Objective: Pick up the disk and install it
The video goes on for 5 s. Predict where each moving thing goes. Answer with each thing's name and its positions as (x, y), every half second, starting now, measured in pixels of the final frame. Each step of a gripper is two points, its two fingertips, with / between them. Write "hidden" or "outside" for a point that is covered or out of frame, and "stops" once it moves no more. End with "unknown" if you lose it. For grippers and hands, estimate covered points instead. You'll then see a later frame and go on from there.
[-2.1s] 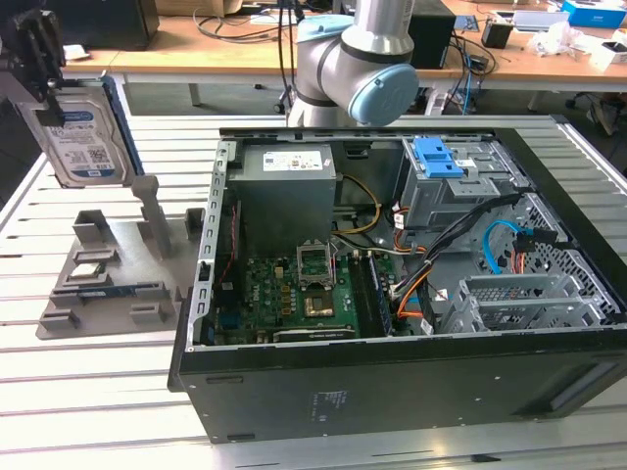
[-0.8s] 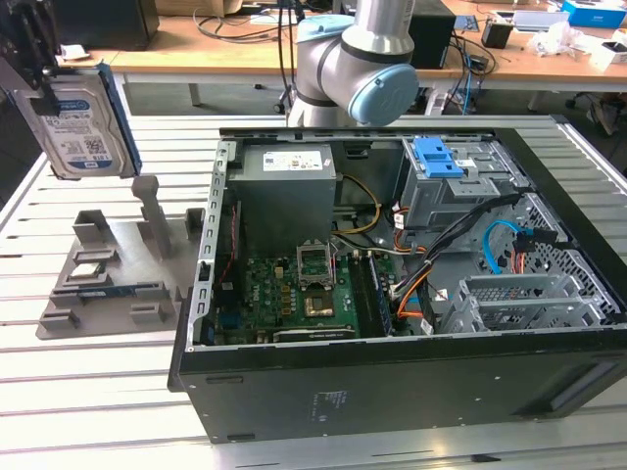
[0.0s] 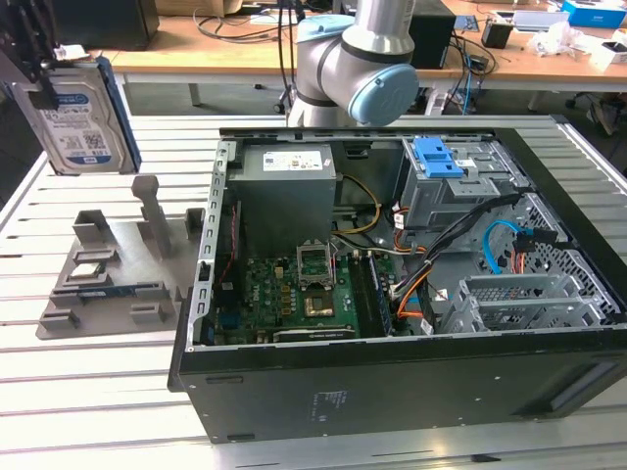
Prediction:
hard disk in blue caddy: (75, 117) (73, 110) (71, 104) (69, 98) (66, 90) (62, 81) (59, 73) (56, 64) (53, 55) (50, 46) (46, 37)
gripper: (58, 97)/(51, 109) (56, 91)/(48, 103) (53, 84)/(46, 97) (50, 76)/(42, 88) (47, 69)/(39, 81) (43, 61)/(35, 72) (39, 50)/(30, 62) (35, 41)/(26, 53) (30, 29)/(20, 40) (26, 21)/(17, 32) (23, 13)/(13, 24)

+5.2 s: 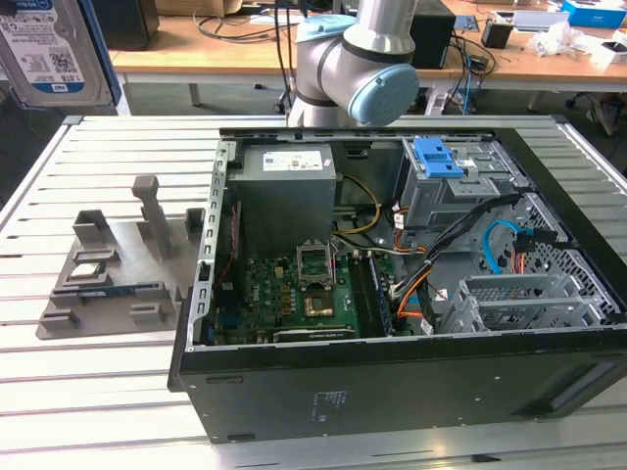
hard disk in blue caddy: (45, 33) (43, 29) (42, 24) (44, 21) (60, 21) (77, 21) (93, 21) (107, 21) (123, 21) (140, 21) (155, 21)
gripper: (19, 4)/(8, 14) outside/(2, 1) outside/(2, 0) outside outside outside/(32, 0) outside/(59, 1) outside/(75, 1) outside/(94, 1) outside/(109, 1) outside/(128, 2)

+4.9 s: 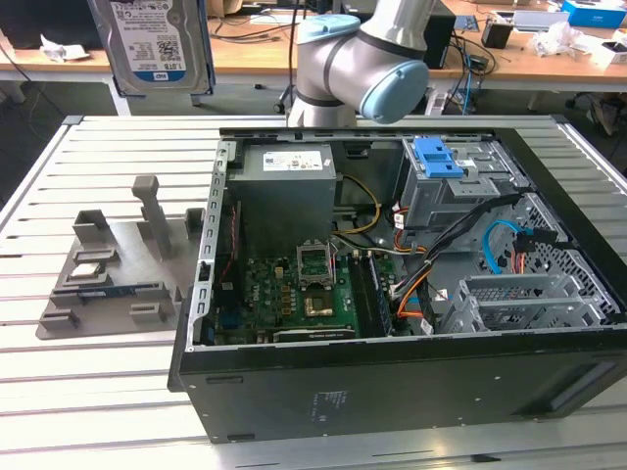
hard disk in blue caddy: (153, 21) (166, 21) (179, 21) (195, 21) (213, 21) (227, 21) (247, 21) (266, 21) (283, 21) (300, 21) (318, 21)
gripper: outside/(125, 2) outside/(141, 2) outside/(157, 2) outside/(170, 2) outside/(190, 3) outside/(207, 3) outside/(225, 3) outside/(244, 4) outside/(263, 4) outside/(279, 4) outside/(299, 5)

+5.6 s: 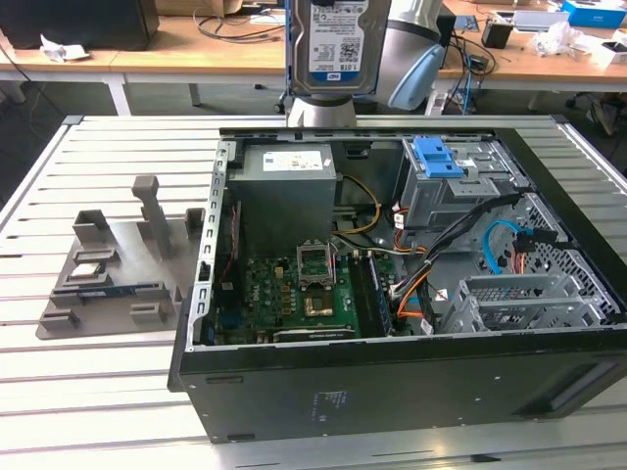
hard disk in blue caddy: (339, 22) (351, 22) (363, 22) (374, 22) (379, 22) (380, 22) (382, 25) (384, 29) (385, 33) (387, 35) (389, 38)
gripper: outside/(325, 5) outside/(342, 6) outside/(356, 6) outside/(368, 6) outside/(370, 6) outside/(370, 6) outside/(372, 9) (368, 3)/(374, 13) (370, 6)/(376, 16) (371, 8)/(377, 19) (373, 11)/(379, 21)

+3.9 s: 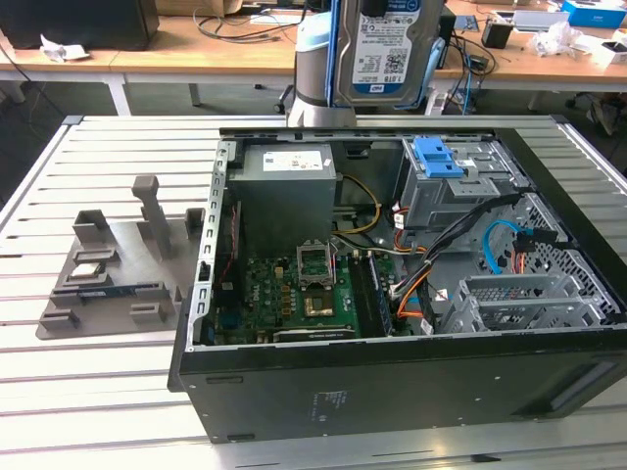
hard disk in blue caddy: (385, 32) (387, 35) (388, 37) (390, 40) (392, 43) (394, 46) (395, 48) (396, 51) (398, 54) (400, 57) (402, 60)
gripper: (370, 5)/(375, 15) (371, 8)/(377, 19) (372, 10)/(378, 21) (374, 12)/(380, 23) (375, 15)/(381, 26) (377, 18)/(383, 30) (378, 21)/(385, 32) (380, 23)/(386, 35) (381, 26)/(388, 39) (383, 29)/(390, 42) (384, 32)/(392, 45)

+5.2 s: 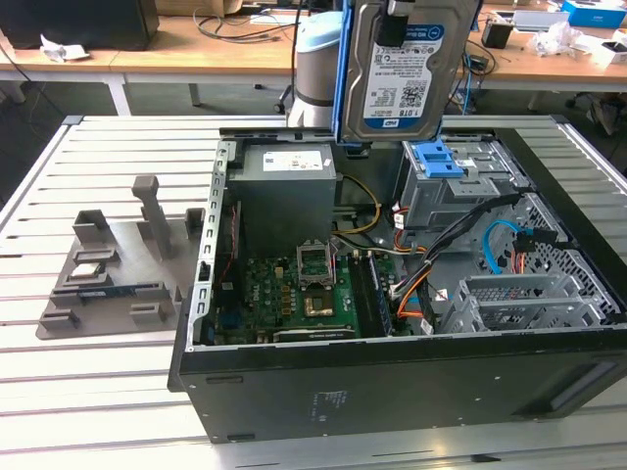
hard disk in blue caddy: (403, 62) (405, 65) (407, 69) (409, 73) (412, 78) (415, 82) (419, 89) (422, 93) (424, 97) (427, 101) (430, 107)
gripper: (385, 33)/(392, 46) (387, 36)/(394, 50) (389, 39)/(396, 54) (391, 43)/(399, 58) (393, 47)/(401, 62) (395, 51)/(403, 66) (399, 59)/(408, 76) (401, 62)/(410, 79) (403, 66)/(413, 84) (405, 70)/(415, 88) (408, 75)/(419, 94)

